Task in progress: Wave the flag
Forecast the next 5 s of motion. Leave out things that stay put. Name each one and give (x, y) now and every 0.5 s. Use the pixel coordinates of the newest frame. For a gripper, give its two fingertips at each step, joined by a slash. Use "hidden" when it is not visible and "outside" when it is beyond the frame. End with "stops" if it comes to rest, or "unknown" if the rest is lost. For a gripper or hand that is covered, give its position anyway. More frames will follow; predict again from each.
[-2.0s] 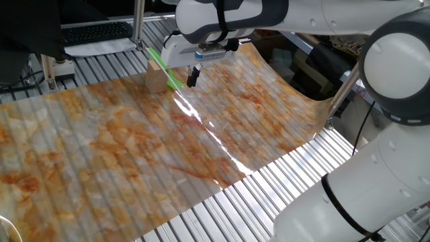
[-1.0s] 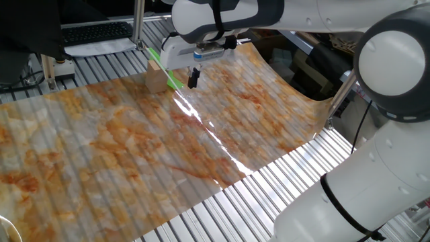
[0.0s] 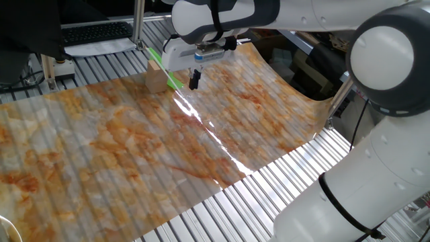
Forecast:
gripper: (193, 89)/(193, 89) (190, 91)/(190, 91) (185, 93)/(185, 93) (182, 92)/(182, 92) (180, 93)/(180, 93) (180, 89)/(180, 89) stops

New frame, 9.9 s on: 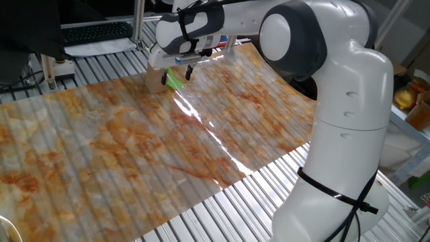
gripper: (176, 82)/(176, 82) (185, 81)/(165, 85) (184, 85)/(163, 90) stops

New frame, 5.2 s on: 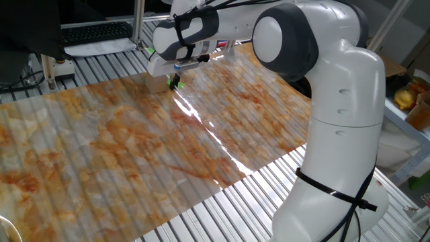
green flag on white stick: (165, 69) (164, 63) (164, 53) (166, 42) (169, 38) (179, 32) (177, 33) (163, 39) (157, 42) (148, 46) (147, 44)
gripper: (174, 88)/(173, 89) (178, 75)/(177, 75) (181, 63)/(180, 63) (184, 54)/(184, 54) (191, 46)/(191, 46) (200, 41)/(199, 42) (194, 44)/(193, 44) (184, 48)/(183, 48) (178, 52)/(178, 53) (168, 57)/(168, 57) (169, 54)/(169, 54)

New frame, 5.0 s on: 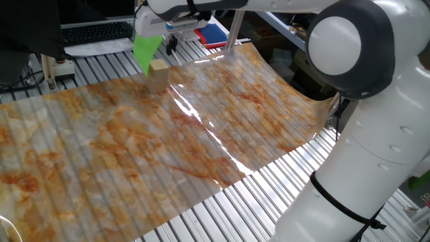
green flag on white stick: (147, 44) (153, 45) (153, 47) (156, 47) (166, 44) (177, 41) (192, 38) (203, 36) (200, 41) (193, 48) (183, 53)
gripper: (170, 53)/(170, 53) (172, 54)/(172, 54) (175, 54)/(175, 54) (180, 54)/(179, 54) (192, 52)/(192, 52) (205, 50)/(204, 50) (218, 46)/(218, 47) (222, 48)/(222, 48) (218, 52)/(218, 52) (208, 58)/(207, 58) (199, 63)/(198, 64)

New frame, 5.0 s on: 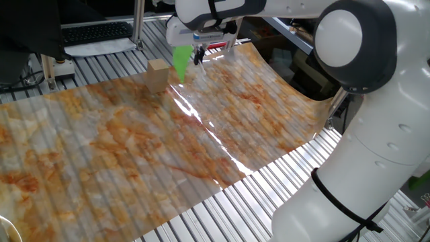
green flag on white stick: (183, 53) (179, 54) (174, 59) (166, 62) (159, 62) (151, 62) (155, 59) (161, 58) (159, 63) (151, 68) (143, 71)
gripper: (199, 63)/(198, 64) (197, 66)/(196, 66) (188, 68)/(187, 68) (176, 71)/(175, 71) (164, 74)/(163, 74) (175, 69)/(174, 69) (187, 64)/(187, 64) (185, 68)/(184, 68) (181, 73)/(180, 73) (168, 80)/(167, 80) (154, 83)/(154, 83)

